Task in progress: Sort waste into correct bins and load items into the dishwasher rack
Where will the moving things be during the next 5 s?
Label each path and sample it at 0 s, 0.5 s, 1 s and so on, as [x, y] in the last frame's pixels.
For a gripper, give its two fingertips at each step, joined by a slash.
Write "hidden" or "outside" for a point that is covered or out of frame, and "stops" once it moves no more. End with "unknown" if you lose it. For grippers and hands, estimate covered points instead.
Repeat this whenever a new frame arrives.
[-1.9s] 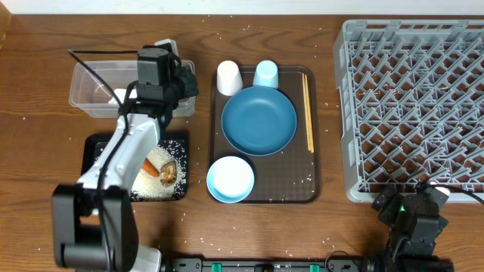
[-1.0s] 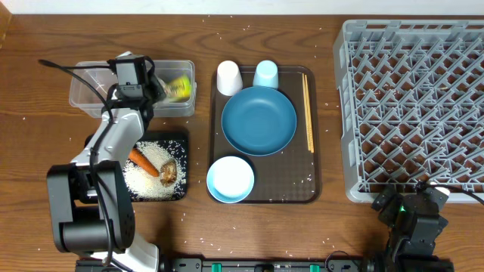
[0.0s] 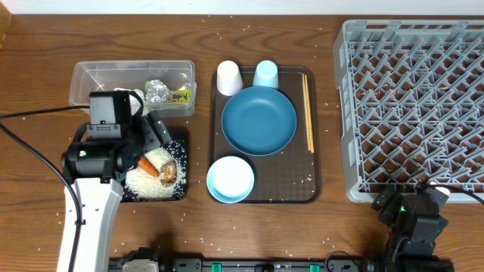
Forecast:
right gripper: [376, 206]/[389, 188] [376, 206]/[389, 188] [376, 206]/[389, 188] [371, 199]/[384, 184] [357, 184]/[371, 173] [344, 169]/[359, 162] [335, 158]/[353, 154] [338, 153]/[365, 155] [331, 166]/[354, 168] [268, 184]/[291, 175] [247, 195]/[265, 183]

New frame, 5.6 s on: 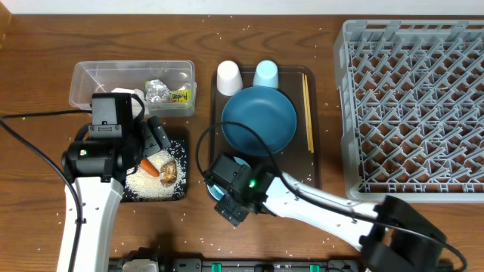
small light blue bowl: [230, 179] [230, 179] [235, 179] [237, 180] [239, 181] [276, 149] [332, 112] [338, 118] [300, 140] [289, 162] [293, 174]
right gripper: [222, 209]/[234, 193] [225, 206]/[234, 191] [225, 207]/[233, 193] [225, 204]/[232, 194] [225, 202]/[231, 195] [268, 164]/[272, 158] [328, 118]/[332, 113] [375, 90]/[381, 86] [402, 69]/[407, 66] [369, 73]/[379, 71] [305, 118]/[319, 114]

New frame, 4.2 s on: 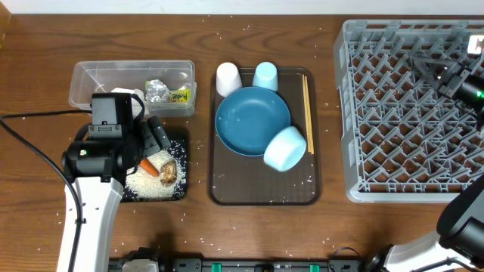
small light blue bowl: [285, 149] [291, 170] [294, 174] [294, 174] [294, 173] [293, 169] [329, 136] [389, 82] [414, 65] [413, 71] [412, 75]
right gripper: [412, 60]/[417, 57] [341, 82]/[353, 80] [283, 150]/[297, 143] [267, 176]/[283, 168] [269, 178]/[280, 172] [270, 176]/[278, 171] [308, 141]/[314, 137] [371, 84]/[376, 81] [400, 65]/[405, 62] [404, 69]/[409, 66] [404, 72]/[408, 69]

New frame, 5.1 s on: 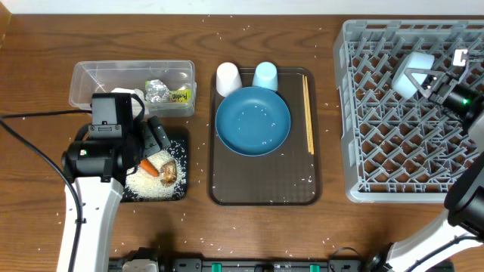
small light blue bowl: [413, 75] [420, 79] [418, 85] [417, 93] [417, 99] stops
large dark blue plate: [253, 121] [253, 121] [253, 121] [253, 121] [253, 121] [253, 121] [252, 122] [261, 118] [283, 105] [330, 88] [414, 67]
right gripper: [405, 72]/[409, 69] [422, 78]/[431, 73] [438, 82]/[446, 76] [399, 81]/[409, 76] [340, 90]/[353, 86] [244, 136]/[260, 128] [229, 157]/[239, 145] [239, 146]/[245, 139] [254, 123]/[259, 117] [301, 97]/[306, 92] [398, 67]/[403, 63]

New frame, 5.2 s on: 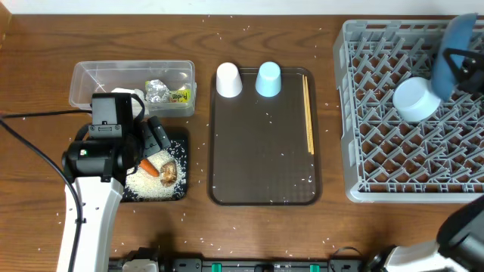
large dark blue plate: [454, 57] [469, 67] [463, 57] [462, 51] [460, 47] [450, 49] [455, 51] [460, 54] stops
right gripper: [443, 53]/[448, 49] [471, 60]/[476, 56] [462, 51]/[467, 47] [456, 48]/[460, 45] [462, 39]/[466, 35] [451, 39]/[456, 36] [453, 39]/[458, 36] outside outside outside outside

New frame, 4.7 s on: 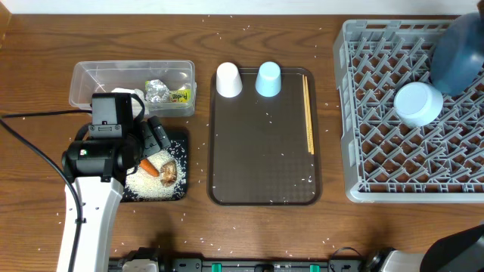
large dark blue plate: [460, 54] [460, 54] [460, 54] [460, 54] [460, 54] [461, 60] [462, 82] [464, 95] stops
right gripper: outside outside [462, 33]/[477, 28] [433, 41]/[448, 33] [409, 47]/[424, 39] [437, 51]/[450, 43] [452, 59]/[463, 48] [435, 42]/[441, 16] [319, 59]/[312, 34] [268, 82]/[262, 61] [260, 93]/[256, 73]

